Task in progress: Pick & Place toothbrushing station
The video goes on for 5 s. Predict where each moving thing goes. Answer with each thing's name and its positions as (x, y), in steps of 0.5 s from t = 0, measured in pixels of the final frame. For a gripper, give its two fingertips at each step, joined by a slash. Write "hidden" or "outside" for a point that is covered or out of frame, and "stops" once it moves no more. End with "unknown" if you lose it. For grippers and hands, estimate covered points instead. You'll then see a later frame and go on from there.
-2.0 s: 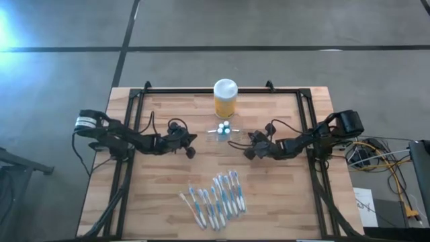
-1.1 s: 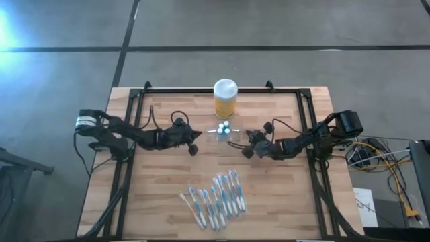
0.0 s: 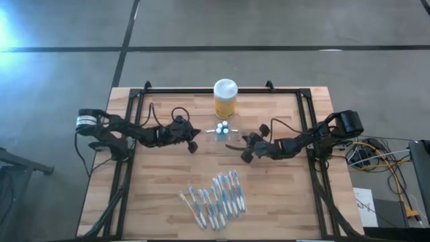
blue and white toothbrush: (240, 192) (240, 192) (240, 192) (240, 192) (240, 192) (240, 192) (240, 191) (241, 191) (243, 190) (246, 186) (245, 177)
robot's left gripper: (201, 131)/(201, 131) (196, 137)/(197, 137) (183, 154)/(182, 154) (179, 158)/(179, 159) stops
robot's right gripper: (242, 137)/(242, 137) (246, 141)/(246, 141) (248, 161)/(248, 161) (253, 179)/(254, 178) (241, 194)/(246, 188) (235, 189)/(240, 182) (233, 190)/(238, 184) (235, 187)/(240, 181) (236, 186)/(240, 180) (239, 184)/(241, 181) (239, 177)/(239, 177)

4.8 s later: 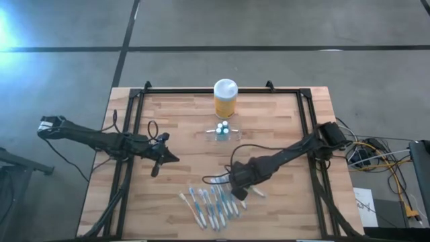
blue and white toothbrush: (248, 184) (240, 166) (224, 158) (223, 152) (222, 149) (220, 151) (219, 150) (205, 142) (190, 134) (184, 133) (189, 124)
robot's left gripper: (179, 160)/(179, 161) (180, 159)/(180, 159) (186, 153)/(184, 159) (201, 146)/(200, 157) (216, 144)/(216, 156) (218, 139)/(219, 150) (220, 146)/(220, 150) (216, 145)/(216, 146) (190, 132)/(190, 133) (183, 130)/(183, 131) (188, 121)/(188, 122)
robot's right gripper: (241, 181)/(241, 181) (234, 166)/(234, 166) (224, 158)/(224, 158) (224, 151)/(224, 150) (222, 149)/(222, 149) (219, 149)/(219, 148) (219, 149)/(219, 148) (219, 147)/(219, 146) (219, 149)/(220, 146) (235, 148)/(236, 148) (264, 138)/(264, 138)

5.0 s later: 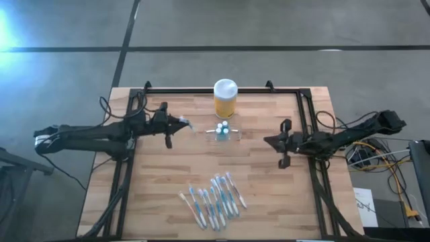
blue and white toothbrush: (189, 124) (202, 118) (203, 119) (205, 119) stops
robot's left gripper: (188, 121)/(188, 122) (201, 115)/(201, 116) (206, 115)/(207, 116) (209, 117)/(210, 118) (205, 110)/(206, 114) (197, 111)/(199, 118) (177, 139)/(177, 139) (176, 150)/(176, 150) (178, 144)/(178, 144) stops
robot's right gripper: (264, 138)/(264, 138) (262, 133)/(262, 133) (261, 137)/(261, 137) (260, 138)/(260, 138) (260, 138)/(260, 138) (260, 138)/(260, 138) (259, 141)/(259, 141) (252, 148)/(252, 148) (251, 155)/(251, 155) (248, 171)/(249, 168) (233, 182)/(236, 175)

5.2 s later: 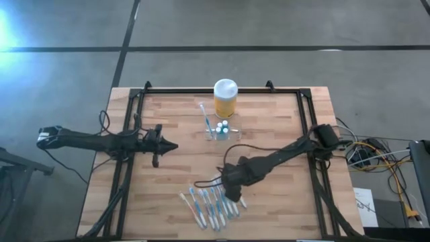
purple and white toothbrush: (236, 190) (239, 190) (242, 184) (245, 177) (259, 160) (272, 148) (271, 139) (263, 132) (251, 128) (239, 124) (237, 123)
robot's right gripper: (230, 185)/(234, 177) (234, 187)/(237, 178) (238, 181)/(238, 180) (235, 177)/(235, 177) (260, 158)/(260, 158) (272, 141)/(272, 141) (277, 135)/(277, 135) (261, 129)/(261, 129) (246, 116)/(246, 116) (238, 117)/(238, 117) (237, 117)/(237, 117)

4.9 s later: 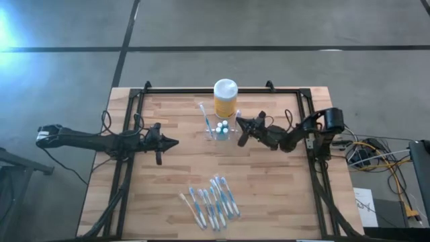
robot's right gripper: (236, 117)/(236, 117) (237, 118)/(237, 117) (237, 116)/(241, 113) (253, 139)/(253, 135) (260, 155)/(260, 153) (248, 160)/(248, 158) (236, 173)/(236, 172) (229, 190)/(231, 185) (226, 189)/(232, 181) (234, 186)/(239, 178) (229, 189)/(235, 182)

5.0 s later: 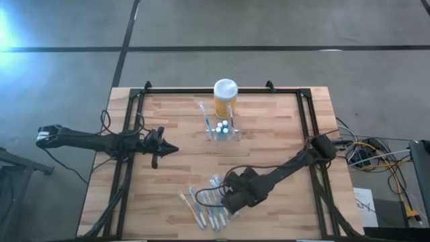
blue and white toothbrush: (231, 197) (231, 197) (232, 194) (240, 180) (237, 171) (231, 165) (226, 159) (221, 156) (216, 153) stops
robot's left gripper: (178, 149)/(178, 149) (178, 150)/(178, 150) (178, 150)/(178, 150) (178, 150)/(178, 150) (178, 148)/(178, 149) (178, 147)/(178, 147) (186, 142)/(186, 148) (197, 146)/(196, 153) (214, 147)/(213, 158) (218, 146)/(217, 158) (218, 147)/(217, 157)
robot's right gripper: (229, 189)/(235, 182) (230, 193)/(235, 186) (238, 186)/(238, 186) (238, 177)/(238, 177) (240, 168)/(240, 168) (240, 159)/(240, 159) (221, 153)/(221, 153) (216, 151)/(216, 151) stops

